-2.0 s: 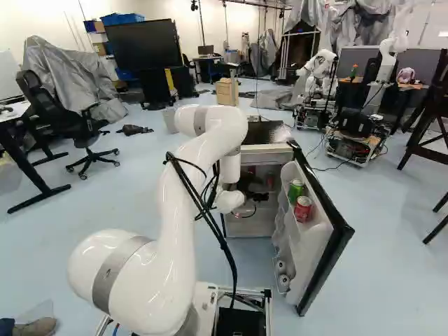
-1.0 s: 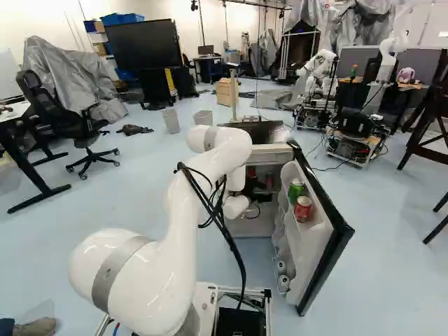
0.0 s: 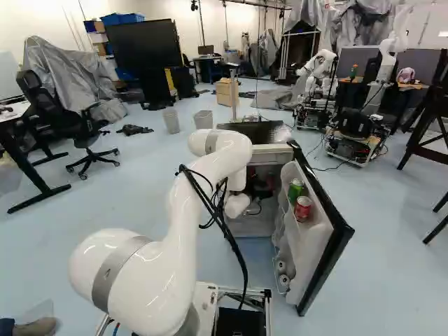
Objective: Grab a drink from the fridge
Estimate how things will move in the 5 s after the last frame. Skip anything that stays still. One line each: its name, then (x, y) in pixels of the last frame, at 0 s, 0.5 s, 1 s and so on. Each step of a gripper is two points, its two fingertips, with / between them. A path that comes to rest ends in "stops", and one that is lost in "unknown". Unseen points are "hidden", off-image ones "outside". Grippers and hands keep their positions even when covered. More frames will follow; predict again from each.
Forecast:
red soda can: (270, 181) (270, 181) (270, 181) (270, 181) (270, 181) hidden hidden hidden hidden (258, 186) (251, 190)
robot gripper: (258, 186)/(275, 190) (260, 183)/(277, 188) (262, 181)/(278, 186) (263, 180)/(279, 184) (264, 180)/(278, 183) (265, 180)/(276, 183) (266, 180)/(274, 182) (263, 181)/(271, 183) (260, 182)/(268, 185) (254, 186)/(263, 189) (246, 189)/(256, 192)

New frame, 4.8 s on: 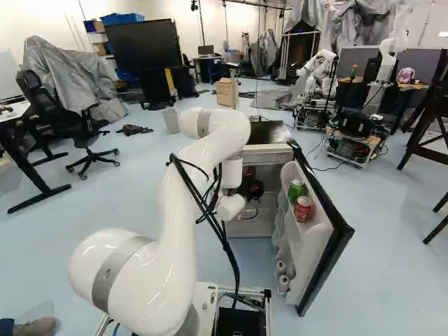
red soda can: (253, 189) (247, 191) (243, 190) (240, 188) (239, 184) (237, 182) (236, 179) (235, 174) (235, 168) (235, 163) (235, 157)
robot gripper: (249, 188)/(259, 191) (242, 190)/(252, 193) (238, 189)/(249, 192) (235, 187)/(247, 189) (233, 183)/(246, 186) (231, 180)/(245, 183) (230, 177)/(243, 180) (229, 172)/(243, 175) (229, 167)/(243, 170) (228, 162)/(243, 165) (228, 156)/(243, 159)

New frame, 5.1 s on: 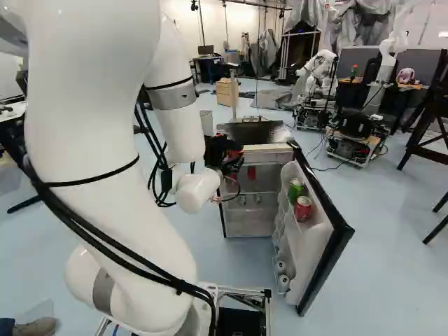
red soda can: (234, 156) (234, 150) (234, 145) (235, 142) (235, 137) stops
robot gripper: (228, 155)/(243, 158) (228, 150)/(243, 152) (228, 144)/(243, 146) (228, 141)/(243, 143) (228, 136)/(243, 138) (228, 133)/(243, 135) (229, 131)/(244, 133) (229, 132)/(244, 134) (229, 132)/(244, 135) (230, 133)/(245, 135) (224, 131)/(250, 137)

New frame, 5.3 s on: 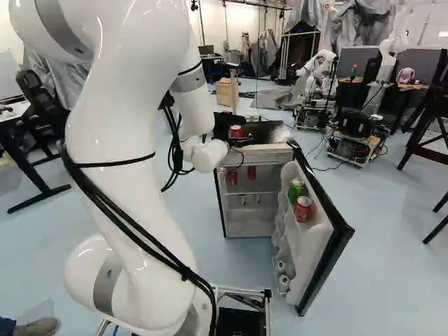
robot gripper: (221, 131)/(253, 139) (234, 138)/(262, 151) (251, 143)/(274, 160) (278, 144)/(295, 158) (286, 145)/(304, 159) (294, 146)/(313, 160) (296, 149)/(315, 163) (298, 152)/(317, 167) (304, 155)/(325, 170) (314, 157)/(336, 172) (324, 164)/(345, 182)

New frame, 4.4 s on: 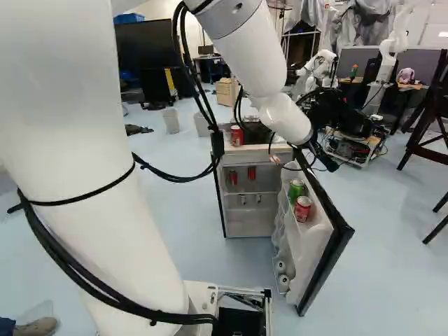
black mini fridge door: (310, 229) (310, 229) (310, 229) (310, 229) (310, 229) (310, 229) (310, 229) (309, 229) (300, 229) (279, 224) (267, 217)
robot gripper: (311, 155)/(334, 170) (322, 162)/(343, 180) (332, 169)/(352, 190) (342, 176)/(361, 200) (338, 180)/(357, 204) (335, 183)/(353, 209) (331, 187)/(349, 213) (326, 188)/(345, 215) (318, 187)/(339, 218) (310, 188)/(332, 222) (304, 192)/(327, 226)

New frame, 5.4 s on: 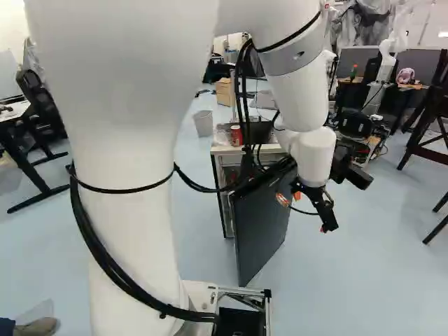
black mini fridge door: (261, 213) (259, 210) (258, 208) (257, 207) (257, 207) (257, 207) (257, 207) (257, 206) (256, 204) stops
robot gripper: (297, 197)/(323, 231) (285, 204)/(318, 231) (273, 211)/(313, 231) (261, 211)/(303, 222) (249, 207)/(290, 207) (239, 203)/(279, 200) (232, 199)/(270, 193) (227, 195)/(263, 187) (223, 190)/(257, 182) (221, 187)/(253, 176) (220, 184)/(251, 172)

